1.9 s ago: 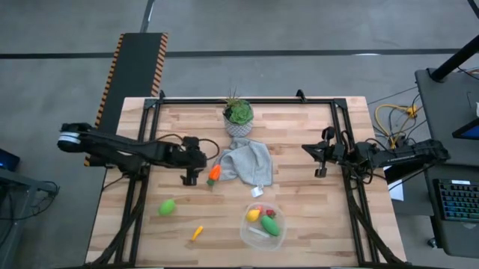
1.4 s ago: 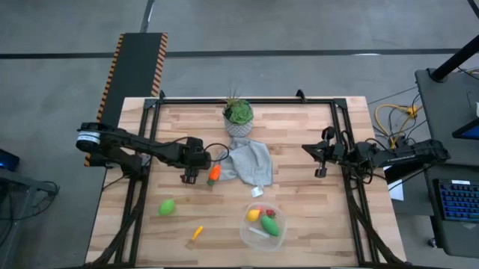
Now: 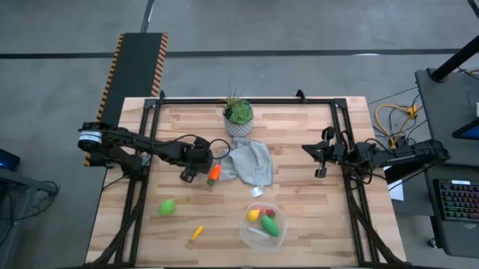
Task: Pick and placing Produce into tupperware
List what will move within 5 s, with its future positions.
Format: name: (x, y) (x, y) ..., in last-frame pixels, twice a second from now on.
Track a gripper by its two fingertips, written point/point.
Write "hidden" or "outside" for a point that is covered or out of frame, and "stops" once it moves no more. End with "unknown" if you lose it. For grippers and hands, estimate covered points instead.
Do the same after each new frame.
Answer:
dark toy blackberry: hidden hidden hidden hidden hidden (234, 177) (241, 192) (252, 217) (256, 225) (253, 227) (248, 232)
robot's left gripper: (206, 157)/(202, 167) (206, 159)/(202, 166) (205, 161)/(203, 164) (208, 159)/(206, 163) (209, 158)/(208, 162) (230, 165)/(229, 170) (246, 191)/(245, 196) (256, 214)/(253, 219) (260, 224)/(257, 228) (259, 223)/(255, 229) (252, 218)/(248, 224)

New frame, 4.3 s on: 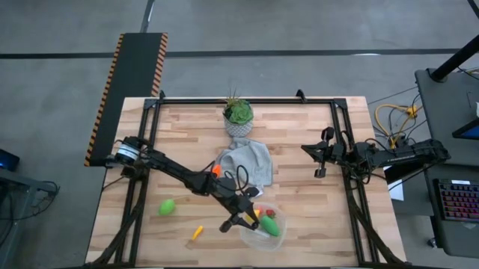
dark toy blackberry: (255, 225) (249, 231) stops
robot's left gripper: (259, 223)/(256, 229) (258, 223)/(254, 229) (245, 184)/(244, 191) (232, 150)/(236, 159) (215, 146)/(227, 155) (209, 158)/(221, 165) (211, 168)/(223, 176) (210, 168)/(221, 177) (211, 169)/(219, 176) (213, 171)/(217, 174) (218, 170)/(221, 174)

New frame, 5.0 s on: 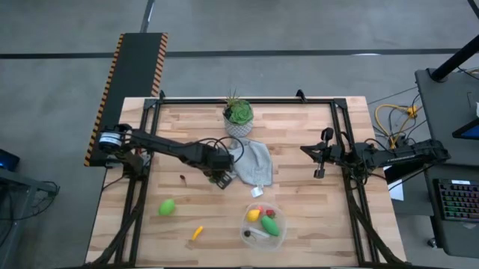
orange toy carrot: (218, 173) (239, 173) (254, 194) (256, 204) (258, 215) (260, 226) (260, 229) (260, 231) (261, 241) stops
robot's left gripper: (218, 170)/(221, 174) (240, 171)/(243, 175) (254, 192)/(256, 196) (264, 215)/(264, 221) (260, 223)/(259, 229) (262, 224)/(260, 230) (262, 227)/(260, 233) (262, 225)/(259, 236) (252, 213)/(247, 225) (220, 171)/(217, 183) (190, 165)/(189, 177)

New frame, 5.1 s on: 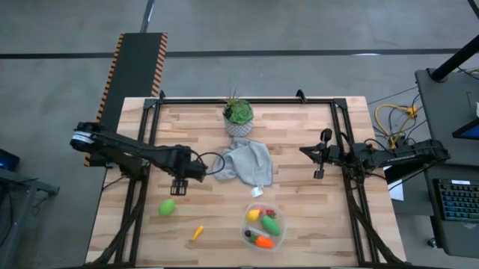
robot's left gripper: (187, 168)/(186, 179) (183, 172)/(181, 182) (185, 172)/(182, 181) (188, 172)/(184, 181) (187, 178)/(186, 179) (187, 178)/(187, 178) (197, 178)/(197, 178) (215, 180)/(215, 180) (229, 189)/(229, 189) (238, 202)/(238, 202) (249, 215)/(249, 215)

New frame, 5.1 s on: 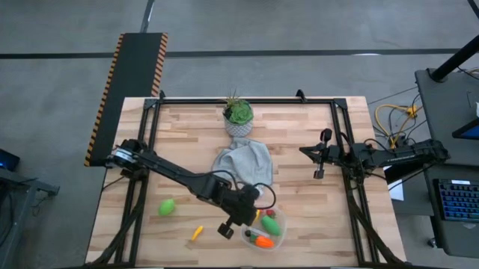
robot's left gripper: (252, 220)/(251, 220) (257, 229)/(257, 229) (258, 229)/(258, 230) (260, 226)/(257, 231) (245, 214)/(240, 224) (216, 198)/(220, 212) (197, 221)/(208, 231) (198, 232)/(209, 242) (194, 232)/(203, 241) (199, 235)/(200, 236) (209, 229)/(209, 229)
robot's right gripper: (299, 149)/(299, 149) (299, 149)/(299, 149) (299, 147)/(299, 147) (299, 147)/(299, 147) (299, 147)/(299, 147) (307, 136)/(307, 136) (310, 134)/(310, 134) stops

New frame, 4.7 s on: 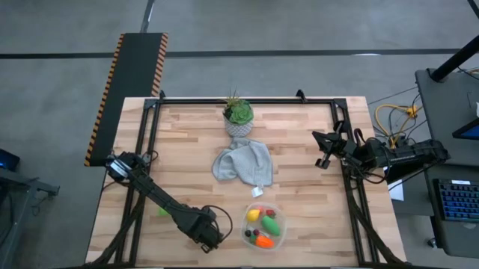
yellow toy corn: hidden hidden (231, 214) (248, 222) (253, 225) stops
robot's left gripper: (201, 234)/(201, 234) (210, 228)/(210, 228) (232, 215)/(232, 215) (254, 222)/(254, 222) (254, 225)/(254, 227) (254, 222)/(254, 231) (204, 190)/(208, 200) (173, 179)/(180, 186) (161, 186)/(170, 194) (158, 191)/(173, 205) (161, 203)/(173, 216)

